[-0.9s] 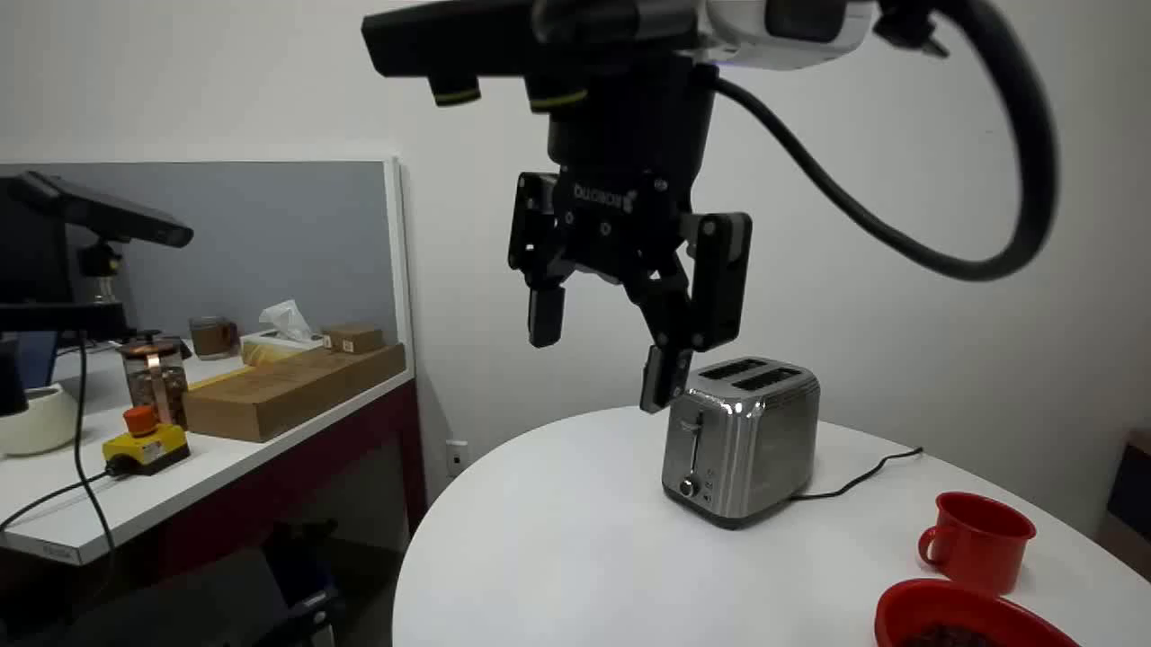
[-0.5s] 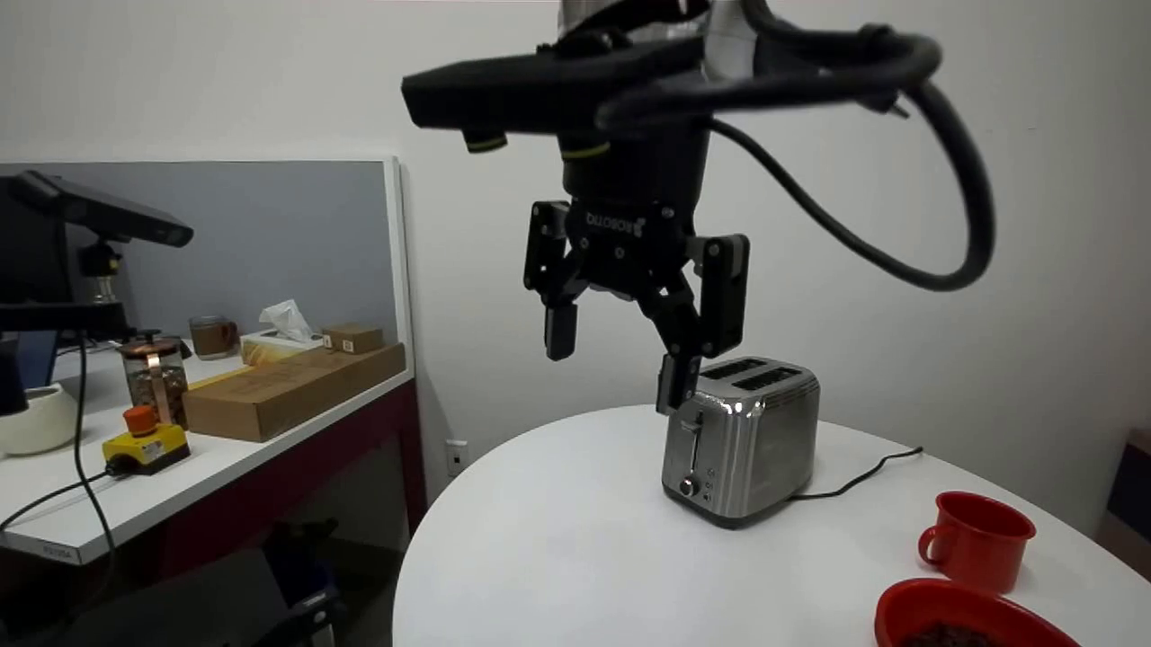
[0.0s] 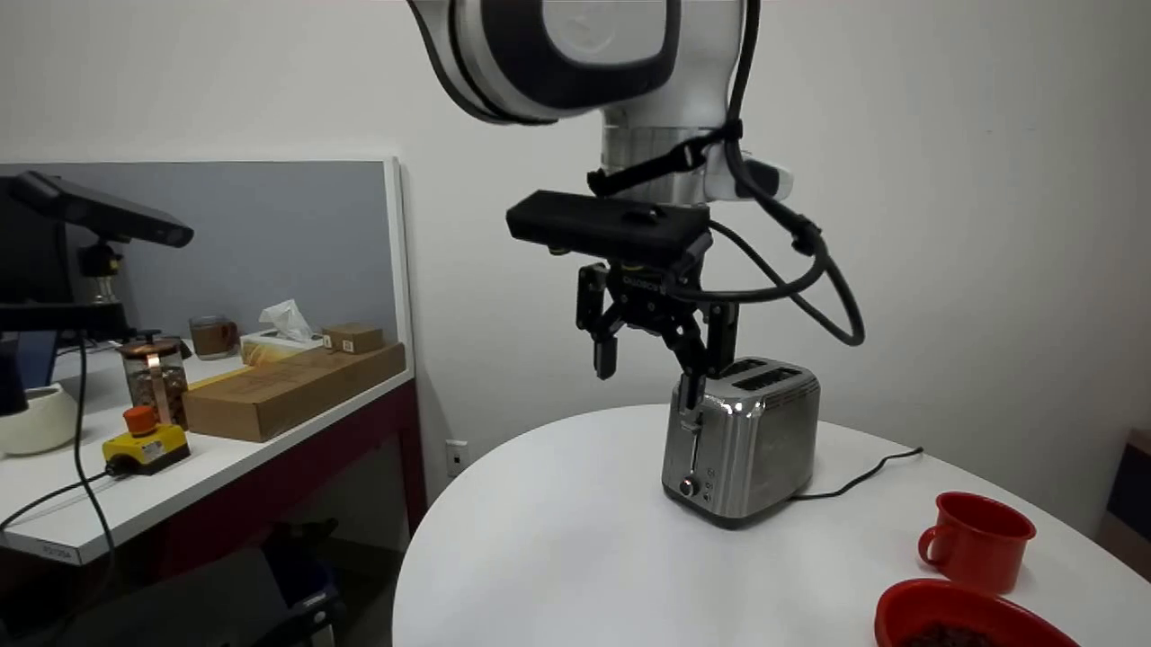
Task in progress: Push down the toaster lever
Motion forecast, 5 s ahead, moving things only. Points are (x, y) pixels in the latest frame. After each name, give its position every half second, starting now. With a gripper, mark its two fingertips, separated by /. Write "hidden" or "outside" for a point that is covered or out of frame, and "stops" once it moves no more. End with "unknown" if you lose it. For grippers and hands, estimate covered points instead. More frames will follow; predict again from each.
toaster lever: (689, 424) (689, 424) (689, 424) (689, 424) (689, 431) (689, 453) (688, 461) stops
gripper: (685, 411)/(610, 380) (700, 415)/(672, 407) (697, 409)/(696, 408) (688, 417)/(687, 417) (692, 425)/(691, 425) (692, 443)/(691, 443) (691, 464)/(690, 464) (694, 465)/(683, 464) (684, 475)/(643, 454) (698, 488)/(636, 446) (719, 424)/(632, 399)

